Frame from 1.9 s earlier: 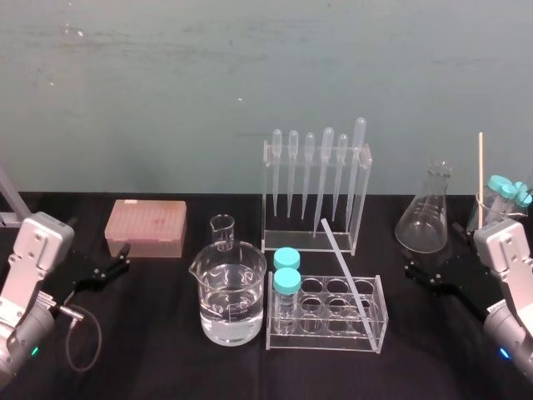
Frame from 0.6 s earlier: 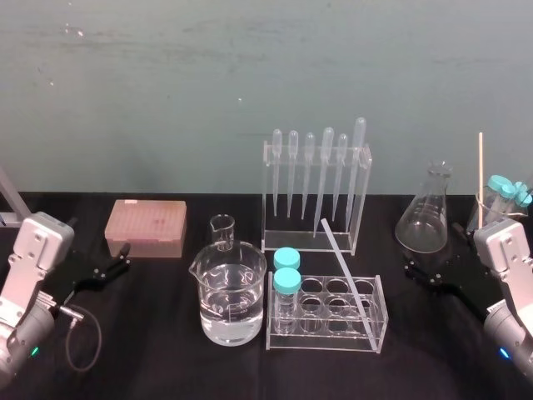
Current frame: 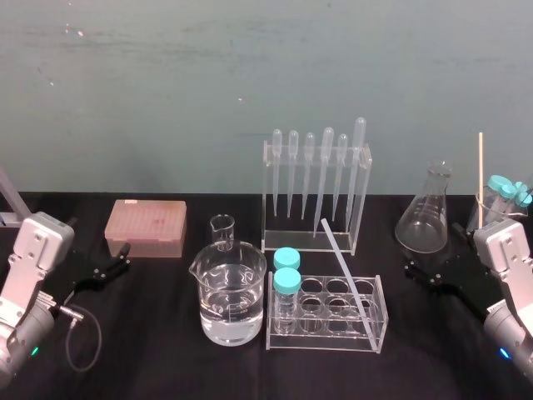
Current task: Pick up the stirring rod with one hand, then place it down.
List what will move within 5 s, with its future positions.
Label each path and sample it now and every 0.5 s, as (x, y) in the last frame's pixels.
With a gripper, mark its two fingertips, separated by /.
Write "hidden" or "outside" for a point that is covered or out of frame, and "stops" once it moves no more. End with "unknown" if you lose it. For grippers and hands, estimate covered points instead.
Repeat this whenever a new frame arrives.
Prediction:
translucent white stirring rod: (349, 284) (349, 284) (349, 284) (349, 284) (349, 284) (349, 284) (349, 284) (350, 284) (353, 271) (361, 249) (373, 226)
robot's right gripper: (405, 250)/(450, 227) (390, 233)/(437, 201) (341, 232)/(383, 190) (324, 229)/(355, 203) (308, 249)/(333, 230) (305, 255)/(331, 236) (309, 250)/(326, 238) (317, 247)/(322, 243) (321, 244)/(323, 242) (345, 173)/(348, 170) (365, 156)/(369, 153)

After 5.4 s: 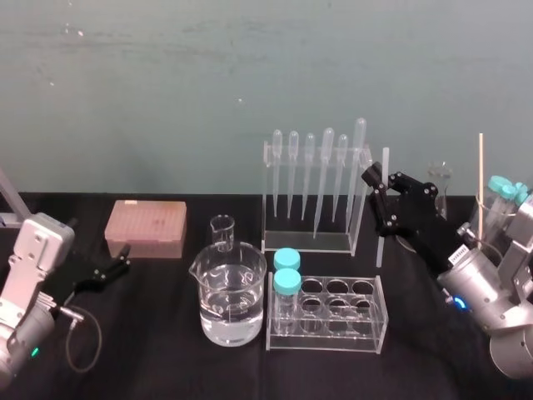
translucent white stirring rod: (382, 208) (382, 206) (381, 205) (381, 205) (381, 205) (381, 205) (381, 205) (382, 208) (380, 216) (370, 235) (359, 254)
robot's right gripper: (366, 167)/(370, 164) (366, 166)/(369, 163) (365, 166)/(369, 163) (365, 165)/(369, 163) (365, 165)/(369, 163) (365, 165)/(369, 163) (365, 165)/(369, 163) (365, 166)/(369, 163) (363, 177)/(366, 174) (350, 195)/(353, 192) (338, 208)/(340, 205)

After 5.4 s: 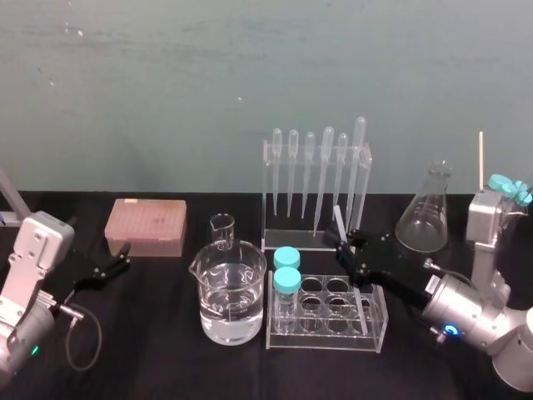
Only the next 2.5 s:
translucent white stirring rod: (351, 270) (350, 277) (349, 285) stops
robot's right gripper: (324, 233)/(326, 231) (318, 240)/(321, 238) (314, 242)/(322, 233) (306, 248)/(327, 225) (323, 195)/(361, 160) (396, 197)/(439, 184)

